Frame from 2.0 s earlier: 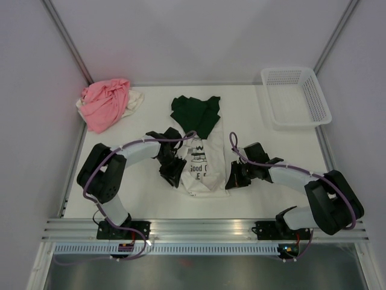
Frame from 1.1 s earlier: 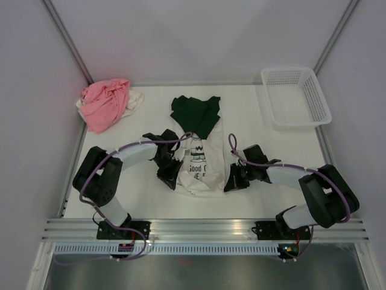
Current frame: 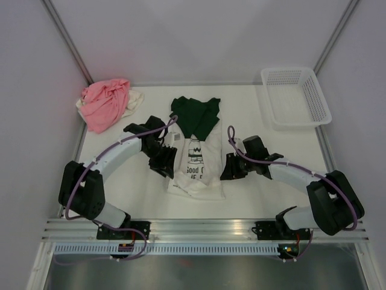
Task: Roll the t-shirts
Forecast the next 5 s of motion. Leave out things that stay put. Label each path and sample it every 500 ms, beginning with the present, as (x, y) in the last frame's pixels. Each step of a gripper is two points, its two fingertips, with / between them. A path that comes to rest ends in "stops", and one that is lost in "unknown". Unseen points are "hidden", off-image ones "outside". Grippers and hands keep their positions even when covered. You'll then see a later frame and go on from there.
white and green t-shirt: (195, 149) (195, 149) (195, 148) (195, 148) (195, 148) (195, 148) (194, 148) (192, 150) (190, 152) stops
robot's left gripper: (167, 176)/(173, 178) (171, 171)/(177, 173) (177, 175)/(178, 175) (170, 175)/(170, 175) (166, 173)/(173, 176) (175, 166)/(180, 176) (171, 188)/(172, 199) (171, 192)/(171, 192) (169, 199)/(169, 199) (166, 200)/(166, 200) (162, 190)/(162, 190)
robot's right gripper: (220, 179)/(224, 178) (216, 179)/(220, 178) (216, 177)/(216, 177) (221, 176)/(221, 176) (219, 176)/(223, 175) (217, 149)/(224, 145) (218, 193)/(220, 180) (218, 196)/(217, 191) (219, 197)/(219, 197) (216, 192)/(216, 192) (212, 180)/(212, 180)

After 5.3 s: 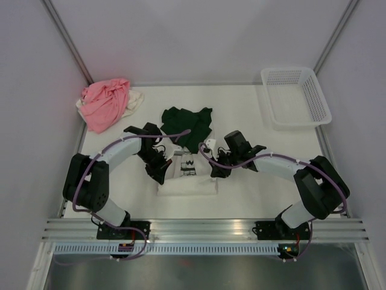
white and green t-shirt: (188, 152) (187, 152) (186, 151) (186, 151) (186, 151) (186, 151) (185, 152) (183, 158) (182, 155) (181, 152) (180, 149)
robot's left gripper: (163, 183)/(163, 183) (161, 181)/(161, 182) (158, 171)/(161, 174) (160, 180)/(162, 192) (160, 184)/(160, 188) (160, 185)/(160, 185) (158, 190)/(158, 190) (158, 198)/(158, 198) (156, 194)/(156, 194) (159, 187)/(159, 188) (154, 176)/(158, 187)
robot's right gripper: (211, 176)/(212, 173) (202, 178)/(203, 175) (205, 182)/(205, 181) (204, 181)/(204, 181) (204, 181)/(204, 180) (209, 194)/(210, 181) (205, 187)/(205, 187) (210, 187)/(210, 187) (209, 173)/(210, 170) (201, 181)/(202, 179) (200, 176)/(200, 176)

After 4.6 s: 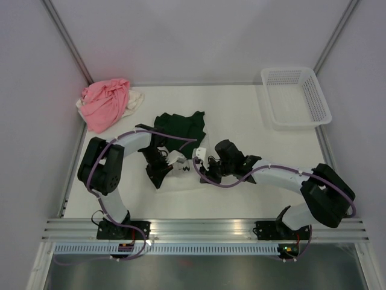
white and green t-shirt: (181, 152) (179, 149) (178, 147) (178, 146) (178, 145) (178, 144) (178, 144) (179, 143) (180, 143) (181, 148) (184, 155)
robot's left gripper: (158, 187)/(159, 188) (153, 173)/(156, 186) (159, 176)/(160, 192) (159, 173)/(161, 186) (174, 175)/(174, 189) (164, 183)/(165, 199) (160, 172)/(163, 188) (160, 171)/(163, 185) (160, 169)/(163, 183) (162, 172)/(162, 174) (164, 181)/(164, 181)
robot's right gripper: (200, 181)/(201, 180) (200, 175)/(200, 175) (199, 170)/(199, 170) (198, 169)/(198, 169) (198, 169)/(198, 169) (198, 169)/(199, 169) (199, 170)/(199, 169) (202, 166)/(205, 162) (203, 176)/(204, 165) (202, 169)/(202, 169) (206, 176)/(206, 176)

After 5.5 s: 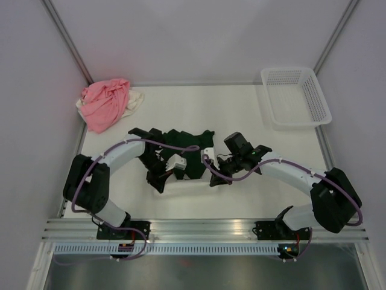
white and green t-shirt: (186, 163) (186, 160) (186, 158) (185, 158) (185, 157) (183, 156) (183, 156) (184, 156) (185, 155) (184, 156) (184, 158)
robot's left gripper: (162, 191)/(162, 191) (164, 178)/(165, 180) (159, 166)/(161, 171) (157, 160)/(160, 165) (155, 171)/(159, 174) (154, 171)/(156, 172) (152, 151)/(159, 163) (159, 172)/(160, 188) (159, 176)/(159, 176) stops
robot's right gripper: (210, 185)/(210, 185) (209, 173)/(209, 172) (209, 161)/(211, 159) (198, 171)/(198, 171) (199, 170)/(199, 170) (202, 166)/(202, 166) (203, 166)/(203, 166) (203, 166)/(203, 166) (208, 176)/(210, 168) (204, 188)/(204, 178) (204, 182)/(204, 182)

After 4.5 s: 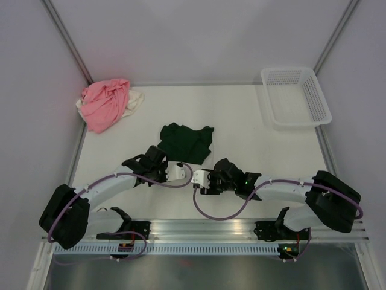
white and green t-shirt: (185, 155) (184, 158) (184, 162) (184, 166) (184, 162) (185, 157) (185, 157) (184, 153) (184, 152) stops
robot's left gripper: (159, 177)/(159, 177) (159, 178)/(159, 178) (158, 191)/(158, 191) (158, 178)/(158, 179) (154, 157)/(157, 166) (153, 158)/(163, 165) (159, 166)/(161, 167) (161, 164)/(161, 164) (161, 161)/(162, 161) (151, 139)/(159, 144) (151, 171)/(160, 178)
robot's right gripper: (204, 188)/(204, 178) (204, 182)/(204, 182) (209, 189)/(209, 189) (208, 177)/(208, 177) (208, 170)/(208, 170) (208, 162)/(208, 162) (208, 161)/(208, 161) (210, 152)/(214, 149) (206, 154)/(207, 154) (206, 150)/(206, 150) (207, 147)/(207, 147)

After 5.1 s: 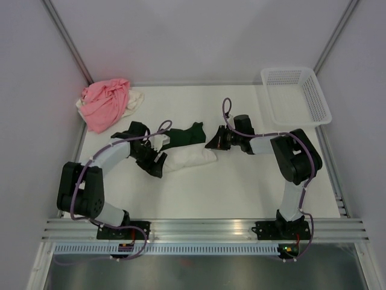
robot's left gripper: (152, 169)/(162, 176) (162, 166)/(165, 168) (159, 167)/(159, 167) (157, 167)/(157, 167) (158, 168)/(158, 168) (157, 169)/(157, 169) (153, 171)/(153, 171) (149, 161)/(156, 167) (158, 155)/(158, 155) (159, 151)/(159, 151) (157, 150)/(158, 151)
robot's right gripper: (207, 146)/(207, 146) (208, 146)/(208, 146) (211, 147)/(211, 147) (211, 147)/(216, 147) (207, 157)/(212, 156) (209, 160)/(209, 160) (216, 157)/(216, 157) (211, 154)/(212, 154) (208, 151)/(212, 151) (212, 140)/(216, 139) (186, 146)/(188, 144)

